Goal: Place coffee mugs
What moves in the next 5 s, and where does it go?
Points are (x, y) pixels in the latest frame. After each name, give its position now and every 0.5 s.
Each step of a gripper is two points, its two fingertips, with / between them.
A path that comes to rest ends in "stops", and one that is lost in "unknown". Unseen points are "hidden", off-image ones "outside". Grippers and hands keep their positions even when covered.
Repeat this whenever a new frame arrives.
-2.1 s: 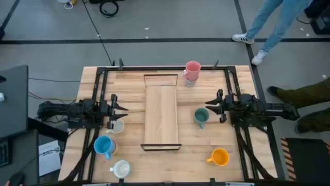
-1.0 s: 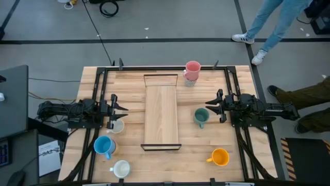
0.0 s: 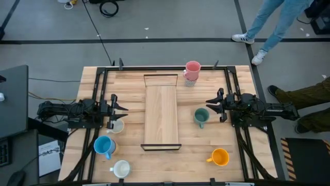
robot's right gripper: (206, 105)/(206, 101) (208, 102)/(207, 97) (212, 97)/(211, 90) (206, 86)/(209, 78) (196, 74)/(200, 65) (189, 71)/(192, 63) (189, 74)/(191, 66) (189, 75)/(192, 69) (190, 76)/(191, 72) stops

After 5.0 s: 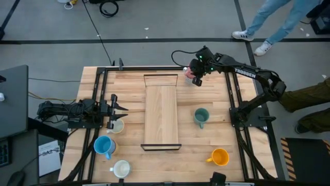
pink mug: (193, 70) (194, 66) (182, 64) (167, 70) (155, 81) (153, 85) stops
robot's right gripper: (191, 74)/(191, 73) (193, 71)/(193, 70) (183, 68)/(183, 67) (160, 79)/(160, 78) (153, 88)/(153, 87) (150, 91)/(150, 90) (150, 91)/(150, 90) (150, 93)/(150, 92) (150, 93)/(151, 92) (151, 92)/(151, 90) (150, 93)/(151, 89)

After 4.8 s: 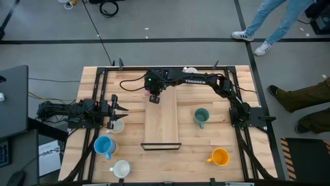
robot's right gripper: (151, 92)/(151, 90) (150, 93)/(151, 88) (150, 92)/(151, 86) (157, 88)/(158, 82) (172, 85)/(173, 79) (183, 77)/(184, 71) (189, 66)/(190, 60) (189, 65)/(190, 60) (189, 69)/(190, 64) (189, 72)/(190, 67) (190, 70)/(191, 67)

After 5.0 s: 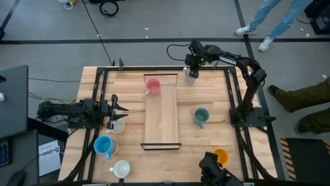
robot's right gripper: (190, 70)/(191, 67) (193, 73)/(193, 71) (194, 73)/(194, 72) (197, 76)/(198, 76) (198, 78)/(199, 78) (197, 79)/(198, 80) (198, 82)/(199, 83) (199, 85)/(201, 86) (197, 84)/(200, 86) (199, 82)/(204, 84) (204, 75)/(209, 73)

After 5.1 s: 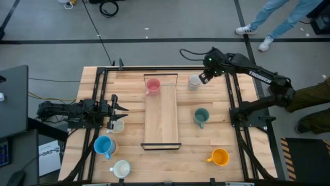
white patterned mug: (194, 82) (194, 82) (194, 82) (194, 82) (195, 83) (199, 83) (193, 84) (179, 85) (175, 84) (172, 84) (171, 84)
robot's right gripper: (204, 74)/(208, 71) (194, 72)/(195, 67) (193, 76)/(194, 72) (195, 78)/(196, 74) (196, 77)/(196, 76) (201, 77)/(201, 77) (196, 79)/(197, 79) (185, 81)/(186, 81) (178, 82)/(179, 82) (179, 80)/(179, 80) (176, 83)/(177, 83)

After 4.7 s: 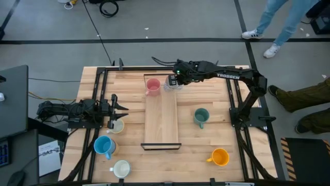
robot's left gripper: (129, 110)/(129, 114) (129, 110)/(129, 114) (129, 110)/(129, 114) (129, 110)/(129, 114) (129, 110)/(129, 114) (129, 110)/(129, 114) (129, 110)/(129, 114) (128, 108)/(128, 112) (123, 101)/(123, 105) (117, 115)/(116, 119) (101, 125)/(102, 128)
robot's right gripper: (178, 81)/(178, 81) (176, 84)/(176, 84) (174, 84)/(175, 84) (173, 82)/(175, 82) (173, 83)/(175, 83) (172, 82)/(175, 82) (172, 82)/(176, 82) (177, 74)/(181, 74) (183, 77)/(187, 75) stops

